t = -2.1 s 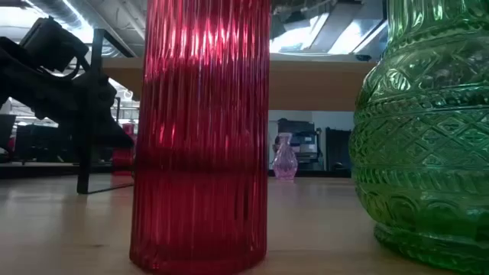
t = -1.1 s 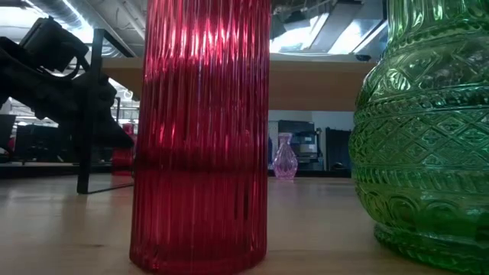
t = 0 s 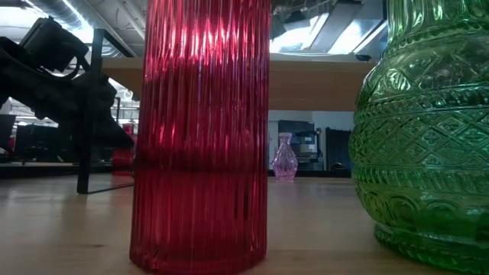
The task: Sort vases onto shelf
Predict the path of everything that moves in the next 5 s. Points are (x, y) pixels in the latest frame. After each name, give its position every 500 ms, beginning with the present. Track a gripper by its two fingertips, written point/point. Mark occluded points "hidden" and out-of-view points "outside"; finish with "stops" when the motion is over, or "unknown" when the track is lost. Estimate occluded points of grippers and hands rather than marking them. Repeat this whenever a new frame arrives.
left gripper: (134, 144)/(130, 143) (134, 144)/(130, 143) (135, 141)/(131, 140) (136, 138)/(131, 136) (137, 94)/(132, 93) (138, 23)/(134, 24) outside outside outside outside outside
right gripper: outside outside outside outside outside outside outside outside (356, 58)/(370, 57) (369, 96)/(392, 96) (383, 117)/(409, 117)

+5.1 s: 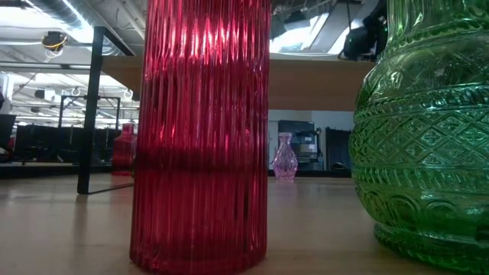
clear glass vase: hidden hidden hidden hidden (331, 57) (328, 36) (352, 44) (367, 51) (364, 53) (360, 53) (359, 55)
right gripper: (386, 121)/(413, 121) (393, 133)/(414, 133) (397, 136)/(408, 136) (364, 89)/(375, 90) (330, 38)/(342, 40) (325, 13)/(341, 15) (348, 18)/(366, 20) (359, 25)/(378, 26) (356, 27)/(375, 28) (351, 28)/(371, 29) (344, 25)/(377, 26)

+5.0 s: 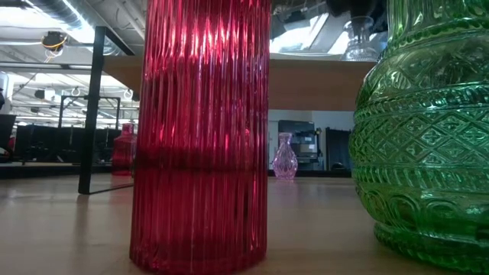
slender green glass vase: hidden hidden hidden hidden hidden hidden hidden hidden hidden (357, 93) (323, 54)
right gripper: (344, 25)/(377, 26) outside outside outside outside outside (397, 80)/(421, 80) (397, 118)/(419, 118) (397, 130)/(412, 130) (377, 97)/(388, 98) (329, 34)/(340, 38)

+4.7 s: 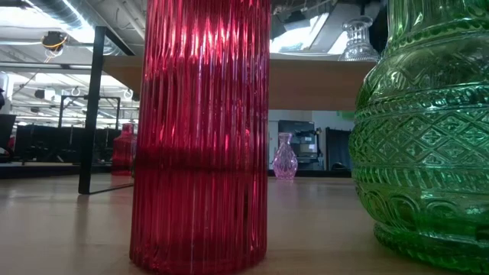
slender green glass vase: (357, 93) (301, 27) (287, 46) (289, 46) (304, 51) (308, 54) (306, 54) stops
right gripper: (364, 73)/(374, 76) (306, 8)/(317, 12) (285, 24)/(297, 27) (286, 23)/(300, 25) (299, 27)/(313, 28) (301, 30)/(317, 31) (294, 29)/(317, 30) (286, 23)/(319, 24) (285, 11)/(319, 9) (280, 49)/(317, 39) (284, 91)/(303, 87)

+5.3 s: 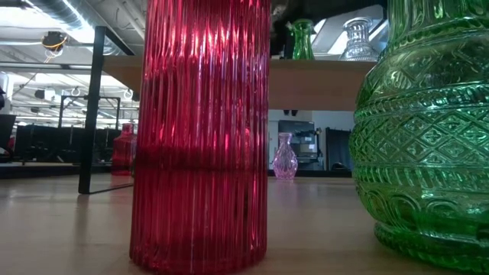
right gripper: (286, 115)/(295, 116) (287, 134)/(295, 135) (282, 141)/(290, 141) (262, 104)/(272, 105) (243, 67)/(253, 69) (229, 37)/(240, 38) (222, 25)/(234, 27) (220, 27)/(233, 28) (224, 30)/(237, 31) stops

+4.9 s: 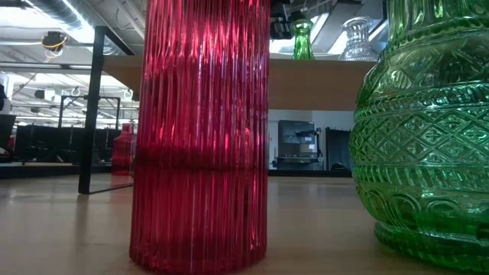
left gripper: outside outside outside outside outside outside outside outside (191, 55)/(164, 55) (191, 78)/(164, 78) (191, 84)/(164, 84)
right gripper: (223, 33)/(238, 34) (215, 33)/(245, 34) (210, 18)/(241, 19) outside outside outside outside outside outside outside outside

